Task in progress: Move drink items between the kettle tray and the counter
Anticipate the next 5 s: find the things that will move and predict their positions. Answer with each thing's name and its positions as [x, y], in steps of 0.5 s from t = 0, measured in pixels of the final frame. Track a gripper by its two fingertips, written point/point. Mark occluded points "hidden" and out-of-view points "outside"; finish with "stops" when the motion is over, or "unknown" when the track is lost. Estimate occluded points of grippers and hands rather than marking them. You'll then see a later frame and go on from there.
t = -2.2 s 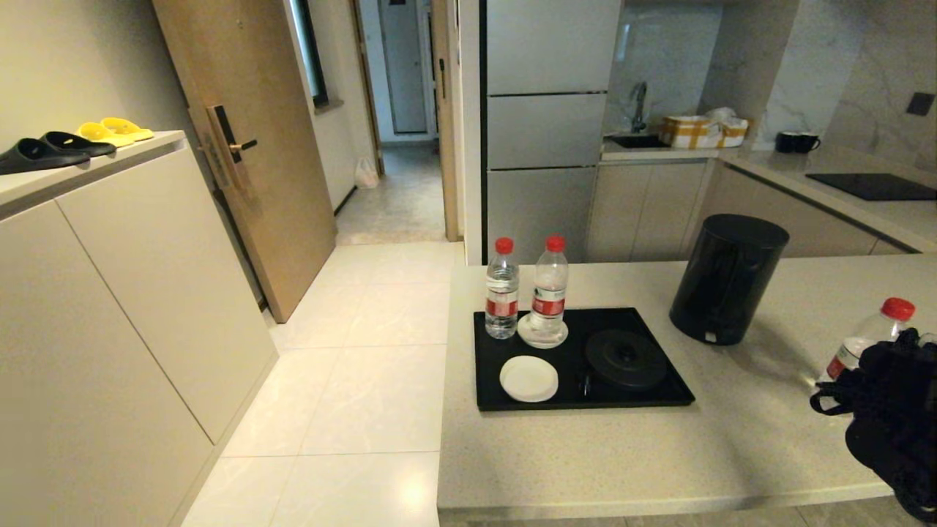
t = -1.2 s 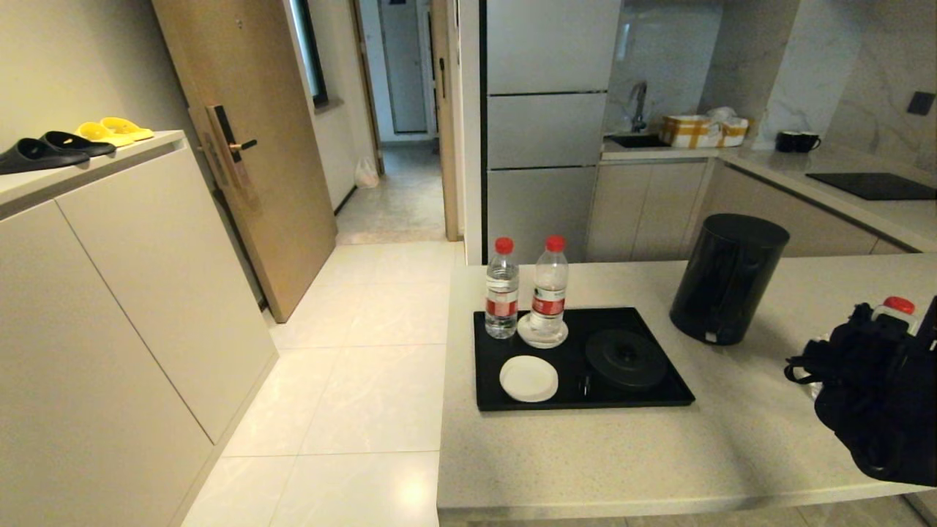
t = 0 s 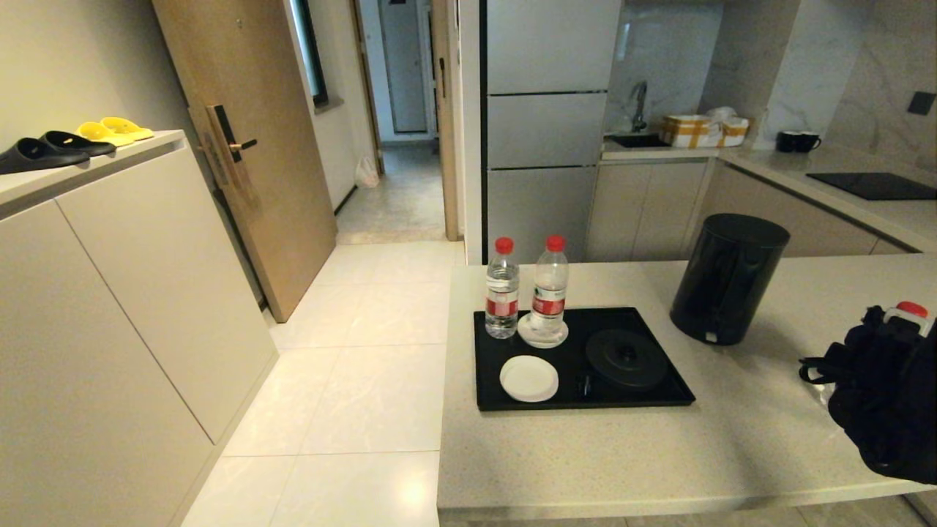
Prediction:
clear water bottle with red cap: [867, 356] [778, 309] [636, 282] [559, 289] [537, 325] [532, 334] [530, 340] stops
robot's right gripper: [849, 366]/[893, 383] [737, 319]/[775, 328] [595, 282]/[630, 284] [528, 290]/[559, 289] [513, 329]/[543, 326] [512, 343]/[541, 340] [509, 348]/[538, 346] [501, 349]/[547, 345] [490, 356]/[548, 348] [501, 319]/[572, 315] [602, 259]/[638, 262]

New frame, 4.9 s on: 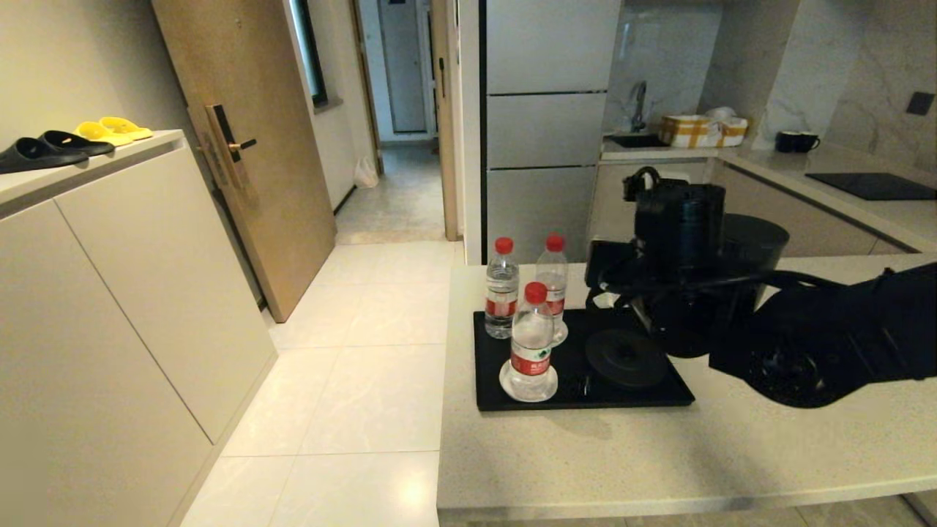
robot's right gripper: [583, 263]/[628, 265] [674, 248]/[676, 249] [707, 268]/[708, 268] [781, 290]/[781, 290] [802, 313]/[803, 313] [787, 320]/[788, 320] [779, 319]/[786, 319] [756, 315]/[774, 312] [727, 314]/[747, 309] [717, 306]/[741, 300] [701, 306]/[723, 301]

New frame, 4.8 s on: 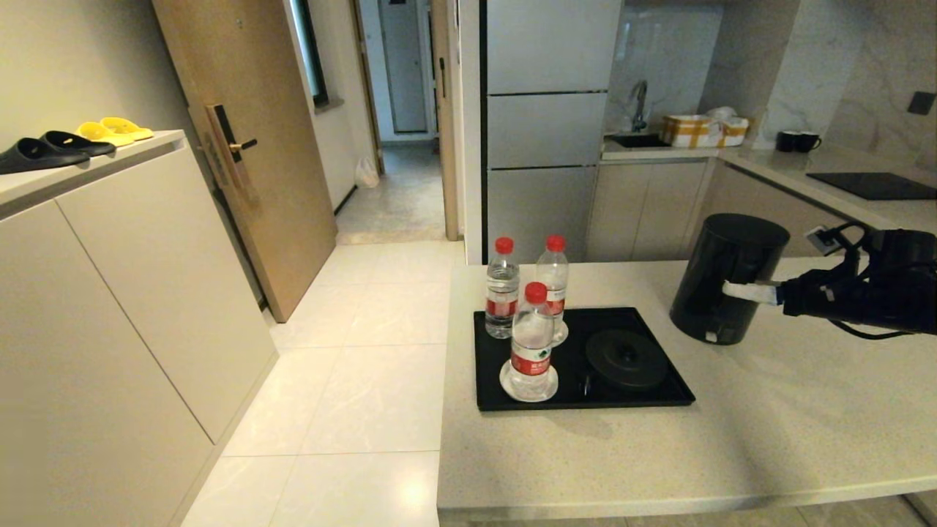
black electric kettle: [728, 278] [728, 279] [728, 280] [728, 282] [728, 284] [728, 283] [717, 284] [706, 286] [686, 292] [658, 301] [650, 305]
robot's right gripper: [709, 303]/[732, 298] [688, 312]/[710, 306] [671, 320]/[695, 314] [675, 320]/[691, 317] [679, 320]/[686, 318] [682, 312]/[690, 310] [672, 296]/[681, 294] [650, 294]/[660, 290] [601, 287]/[613, 283] [576, 312]/[587, 308] [567, 329]/[577, 325]

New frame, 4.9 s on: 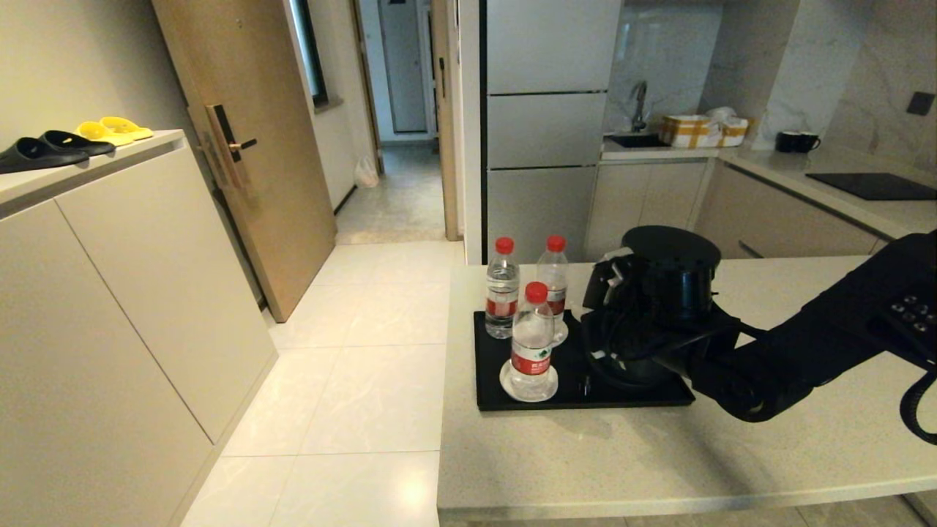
robot's right gripper: [568, 325]/[579, 321] [559, 336]/[570, 331] [558, 328]/[569, 324] [562, 312]/[573, 309] [559, 324]/[570, 321] [558, 328]/[569, 325] [550, 331]/[578, 323] [544, 332]/[587, 318] [545, 328]/[595, 312] [547, 332]/[599, 317] [541, 341]/[592, 324]

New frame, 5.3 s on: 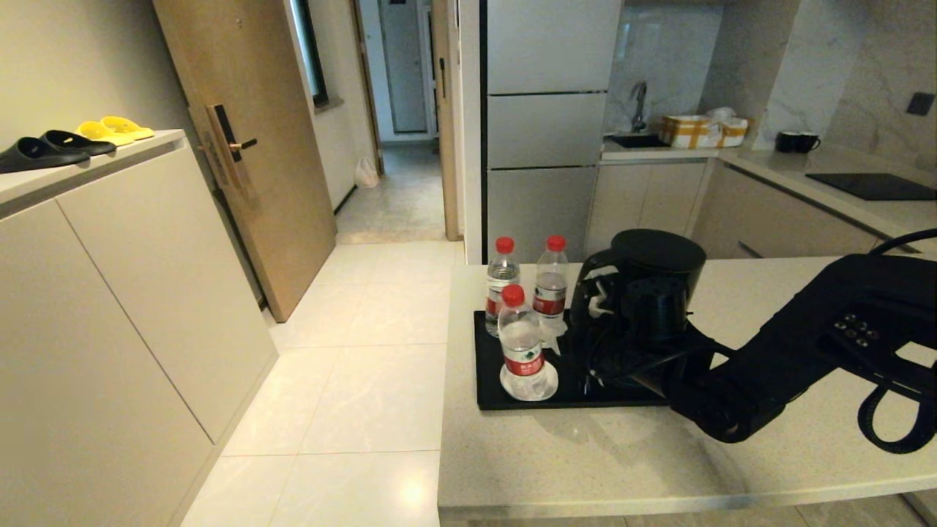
robot's right gripper: [539, 344]/[590, 327] [541, 346]/[592, 330] [545, 350]/[597, 335] [548, 350]/[598, 336] [548, 357]/[595, 342] [556, 351]/[604, 335] [565, 339]/[614, 322] [585, 319]/[608, 312] [648, 254]/[650, 253] [874, 283]/[877, 283] outside

